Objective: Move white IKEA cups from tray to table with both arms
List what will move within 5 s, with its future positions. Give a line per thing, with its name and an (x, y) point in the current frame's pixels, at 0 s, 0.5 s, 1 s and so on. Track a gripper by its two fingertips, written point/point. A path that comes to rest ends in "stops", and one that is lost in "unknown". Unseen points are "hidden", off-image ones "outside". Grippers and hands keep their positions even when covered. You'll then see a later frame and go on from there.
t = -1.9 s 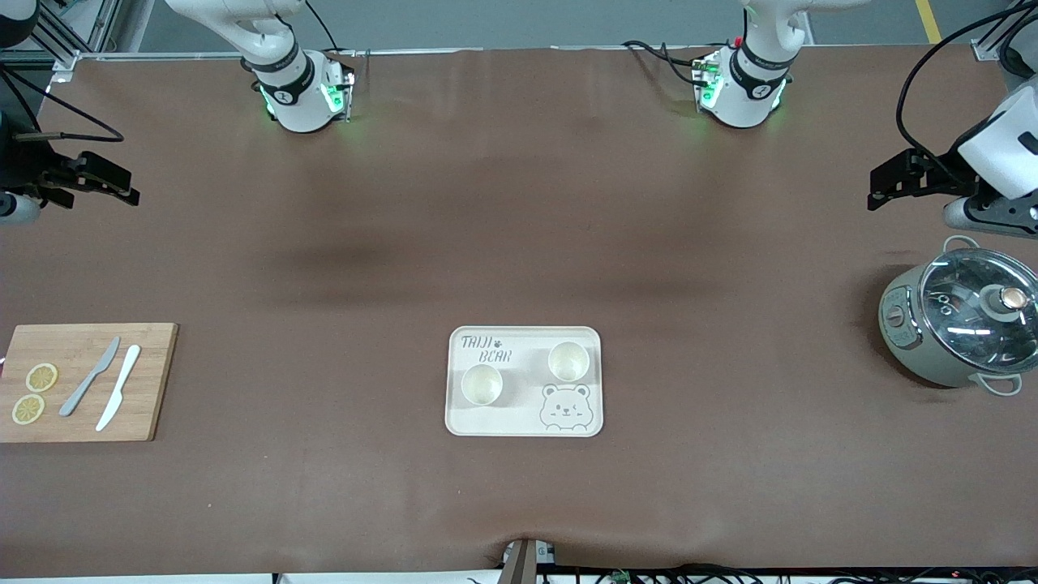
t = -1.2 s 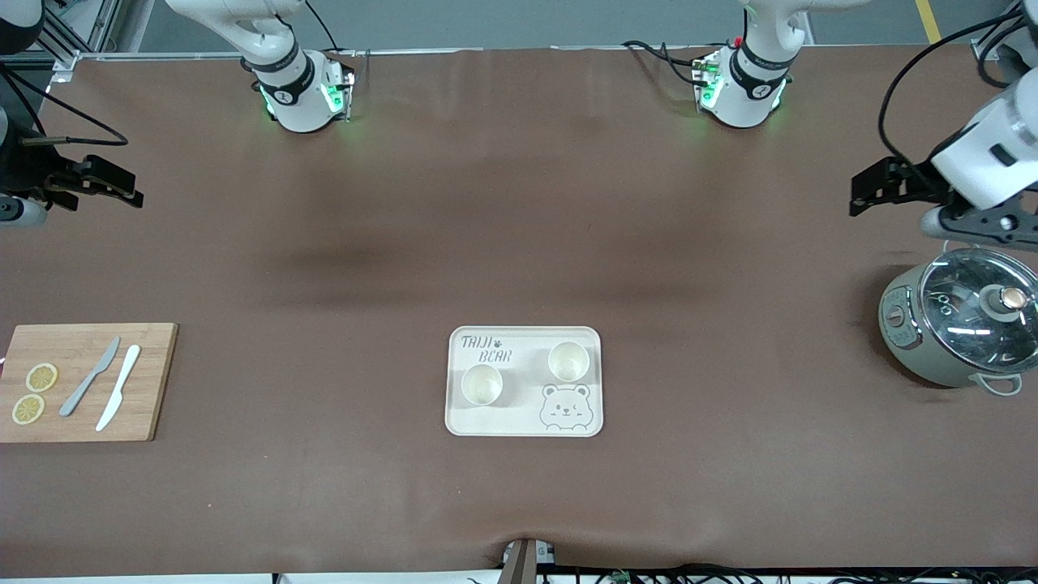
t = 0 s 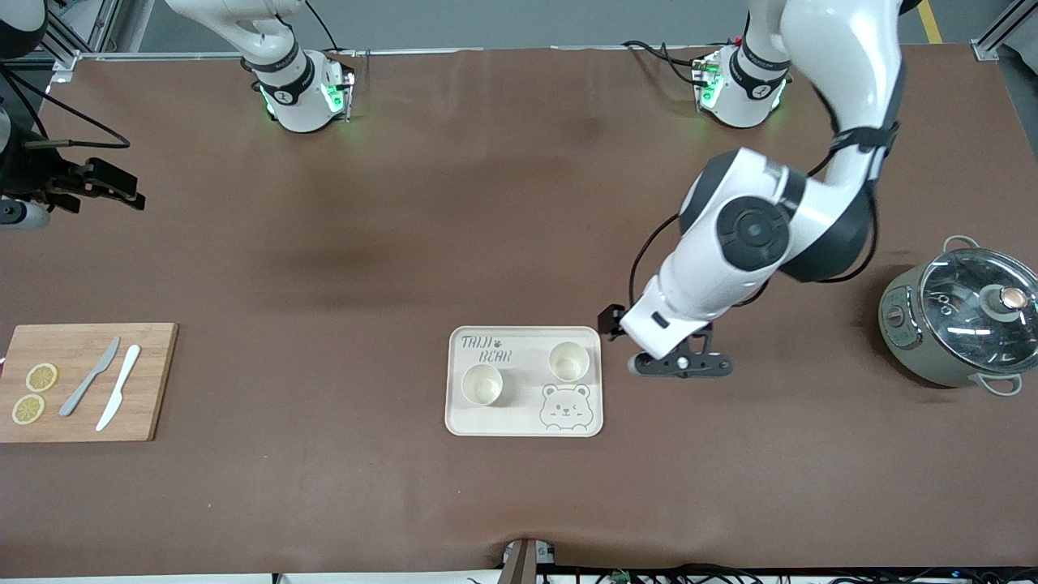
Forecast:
white cup: (568, 360) (568, 360) (568, 360) (568, 360) (568, 361) (568, 363) (568, 364) (599, 347) (649, 319) (699, 291) (732, 272)
robot's left gripper: (610, 336)/(664, 338) (574, 358)/(622, 360) (564, 364)/(609, 363) (560, 367)/(605, 366) (561, 371)/(606, 370) (563, 376)/(605, 371) (574, 373)/(586, 371) (584, 366)/(585, 366) (636, 335)/(637, 335) (710, 300)/(712, 300) (749, 273)/(751, 273)
robot's right gripper: (82, 208)/(141, 205) (101, 224)/(161, 224) (234, 266)/(286, 275) (369, 321)/(415, 337) (407, 355)/(450, 371) (422, 365)/(463, 380) (436, 365)/(476, 378) (440, 368)/(480, 380) (442, 373)/(482, 385) (446, 376)/(480, 386) (463, 381)/(475, 385)

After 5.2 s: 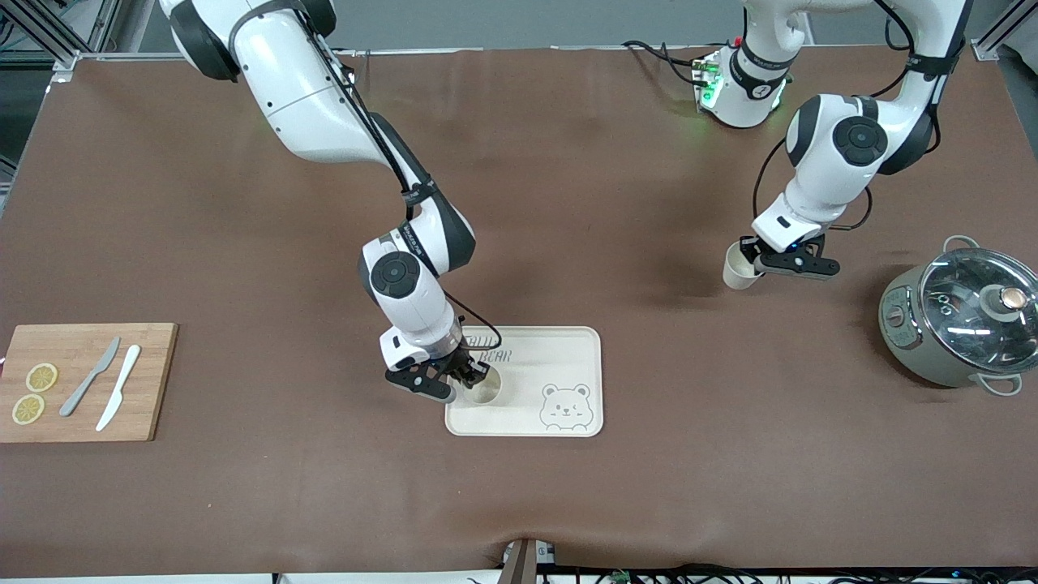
white cup: (482, 384) (480, 383) (477, 381) (422, 359) (367, 336) (293, 320) (260, 330) (275, 345) stops
robot's left gripper: (757, 272)/(759, 272) (769, 271)/(771, 272) (759, 274)/(760, 274) (753, 282)/(755, 282) (748, 283)/(762, 287) (741, 276)/(783, 288) (756, 261)/(799, 273) (796, 277)/(844, 285) (815, 277)/(869, 281) (858, 235)/(922, 243) (857, 212)/(924, 220)
robot's right gripper: (466, 382)/(472, 384) (467, 383)/(469, 383) (468, 383)/(469, 384) (440, 361)/(441, 362) (348, 336)/(350, 336) (273, 322)/(275, 322) (243, 336)/(245, 336) (260, 354)/(262, 354) (263, 356)/(264, 356) (255, 357)/(271, 355) (234, 358)/(278, 354)

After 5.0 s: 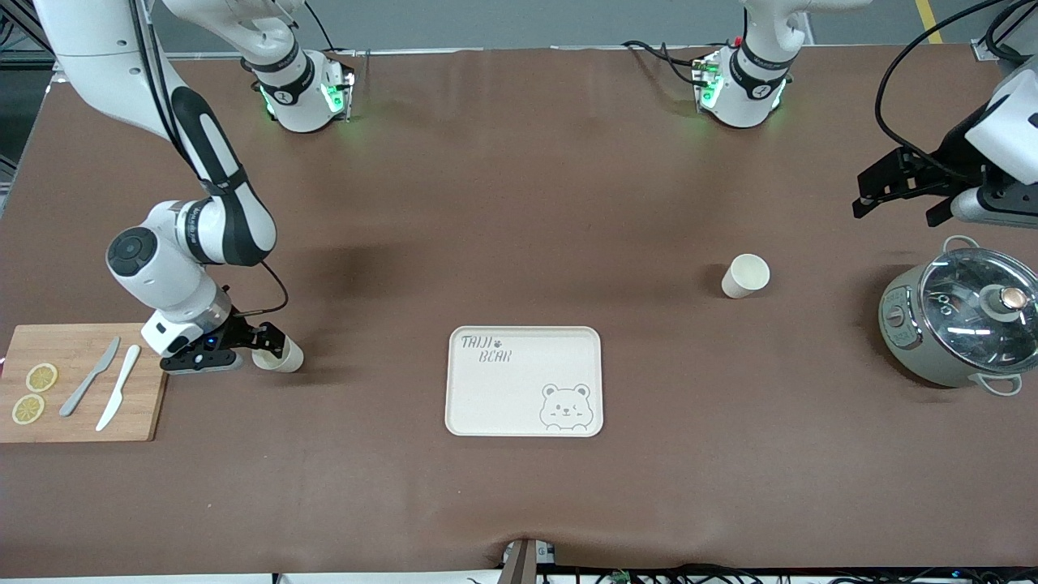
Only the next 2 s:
robot's left gripper: (857, 213)/(924, 221) (871, 219)/(940, 226) (887, 227)/(960, 235) (882, 213)/(954, 226) (879, 209)/(951, 221)
robot's right gripper: (233, 358)/(277, 354) (189, 349)/(237, 344) (113, 304)/(172, 296) outside/(69, 223) outside/(53, 222)

